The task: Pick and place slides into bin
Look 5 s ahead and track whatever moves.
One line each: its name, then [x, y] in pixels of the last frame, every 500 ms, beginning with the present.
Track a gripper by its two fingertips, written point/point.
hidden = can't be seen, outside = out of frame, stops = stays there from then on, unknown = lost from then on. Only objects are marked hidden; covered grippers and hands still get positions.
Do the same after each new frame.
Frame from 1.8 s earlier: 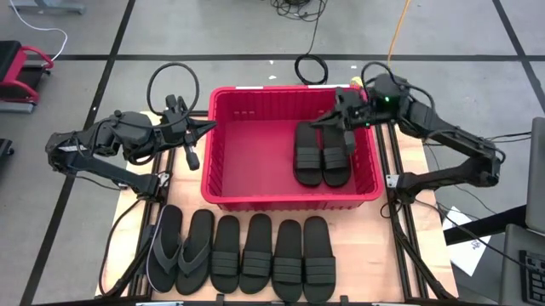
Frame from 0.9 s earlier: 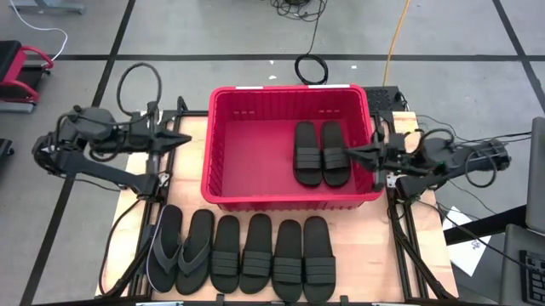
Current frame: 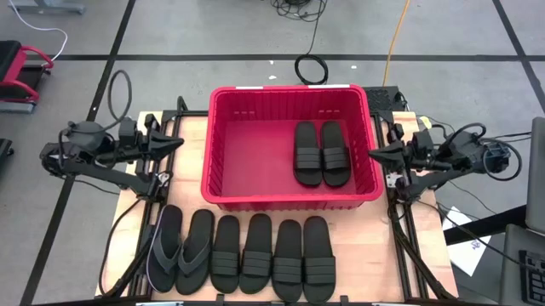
robot's left gripper: [185, 141]/[185, 142] [184, 141]/[184, 142] [184, 141]/[184, 142] [184, 141]/[184, 142] [184, 141]/[184, 142] [184, 141]/[184, 142] [185, 143]/[185, 144] [191, 146]/[191, 147] [201, 148]/[200, 150] [198, 170]/[197, 171] [197, 174]/[196, 175]
robot's right gripper: [369, 155]/[369, 155] [373, 159]/[373, 159] [374, 156]/[374, 156] [375, 155]/[375, 155] [375, 156]/[375, 156] [374, 154]/[374, 154] [367, 164]/[367, 164] [355, 191]/[352, 187] [359, 232]/[351, 220] [321, 257]/[318, 244] [329, 271]/[326, 254]

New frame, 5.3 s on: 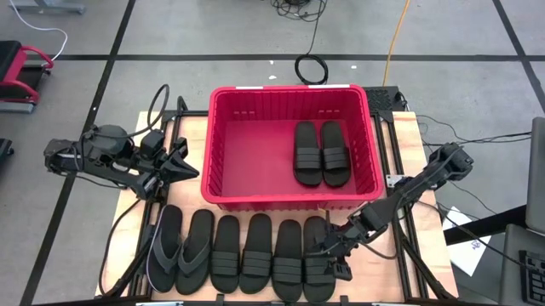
black slide sandal: [318, 259] [318, 259] [318, 259] [319, 260] [323, 265] [326, 269] [323, 254] [317, 198] [311, 143] [300, 127] [285, 137]
robot's left gripper: [197, 173]/[197, 174] [197, 173]/[197, 174] [197, 173]/[197, 174] [198, 173]/[197, 174] [199, 175]/[199, 177] [199, 176]/[198, 177] [200, 176]/[199, 177] [200, 176]/[199, 178] [200, 175]/[199, 177] [204, 161]/[204, 162] [204, 161]/[204, 162]
robot's right gripper: [326, 275]/[323, 259] [324, 272]/[323, 258] [325, 273]/[324, 260] [325, 269]/[325, 265] [324, 272]/[324, 272] [335, 281]/[335, 281] [329, 274]/[329, 274] [305, 186]/[305, 186] [315, 144]/[315, 144] [307, 137]/[307, 137] [282, 144]/[282, 144]

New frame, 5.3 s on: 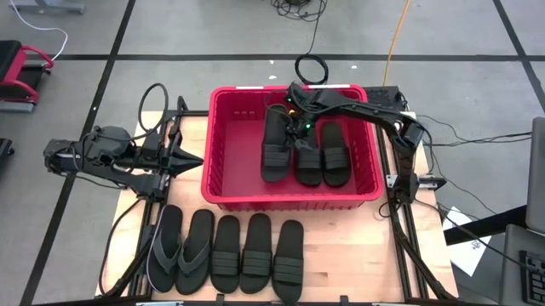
black slide sandal: [276, 144] [276, 147] [278, 150] [278, 154] [278, 158] stops
robot's left gripper: [203, 161]/[202, 162] [202, 160]/[201, 162] [202, 160]/[201, 162] [202, 160]/[201, 161] [202, 160]/[201, 161] [201, 160]/[200, 162] [200, 167]/[200, 168] [220, 189]/[219, 190] [266, 221]/[265, 223] [273, 264]/[272, 266] [290, 269]/[290, 271]
robot's right gripper: [280, 150]/[280, 150] [280, 153]/[280, 153] [282, 158]/[282, 157] [281, 161]/[281, 159] [279, 153]/[279, 149] [286, 122]/[286, 121] [322, 163]/[322, 163] [338, 169]/[338, 169] [351, 186]/[351, 186] [361, 180]/[361, 180] [368, 176]/[368, 176]

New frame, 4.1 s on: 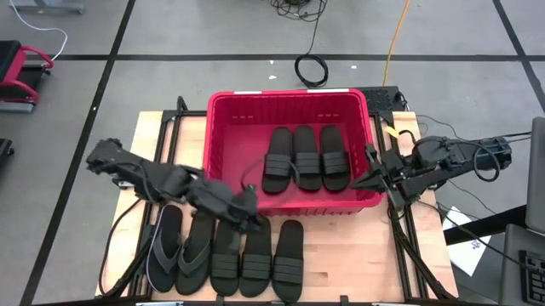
black slide sandal: [288, 261] [288, 261] [288, 261] [288, 261] [288, 261] [288, 261] [294, 268] [288, 266] [263, 244] [233, 214] [235, 151]
robot's left gripper: [270, 232]/[269, 234] [274, 268]/[273, 270] [293, 266]/[293, 268] [296, 253]/[293, 269] [290, 252]/[287, 275] [288, 259]/[286, 279] [292, 281]/[291, 282] [287, 296]/[287, 296] [247, 276]/[247, 276] [228, 234]/[228, 235] [234, 157]/[234, 157]
robot's right gripper: [352, 186]/[352, 186] [363, 179]/[363, 179] [369, 176]/[369, 176] [376, 186]/[376, 186] [376, 186]/[376, 186] [377, 186]/[377, 186] [376, 186]/[376, 186] [377, 185]/[377, 185] [377, 185]/[377, 185] [367, 177]/[367, 177] [356, 165]/[356, 165]

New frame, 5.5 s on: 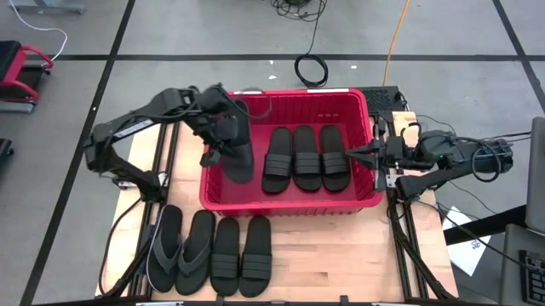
black slide sandal: [236, 141] [246, 148] [253, 149] [250, 156] [247, 157] [248, 154] [248, 154] [248, 155] [248, 158] [248, 165] [248, 166]
robot's left gripper: [235, 155]/[235, 156] [242, 160]/[242, 160] [249, 160]/[249, 160] [247, 167]/[247, 167] [246, 167]/[245, 167] [247, 164]/[247, 164] [249, 164]/[249, 164] [250, 163]/[249, 164] [250, 160]/[249, 166] [256, 150]/[254, 161] [242, 133]/[239, 139]

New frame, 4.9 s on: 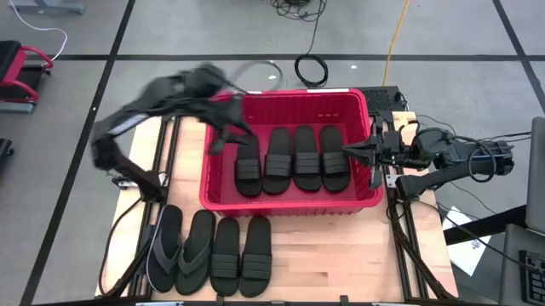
robot's left gripper: [253, 134]/[249, 143] [212, 156]/[211, 156] [227, 182]/[227, 182] [195, 194]/[195, 195] [184, 186]/[183, 186] [189, 180]/[189, 180] [191, 183]/[191, 183] [190, 189]/[190, 189] [207, 222]/[207, 222] [232, 267]/[232, 267] [254, 271]/[254, 271]
robot's right gripper: [343, 148]/[343, 148] [343, 151]/[343, 151] [328, 172]/[328, 172] [284, 211]/[284, 211] [288, 267]/[285, 255] [278, 278]/[273, 267] [272, 262]/[270, 252] [263, 253]/[261, 244] [300, 196]/[300, 196] [333, 192]/[333, 192] [350, 194]/[350, 194]

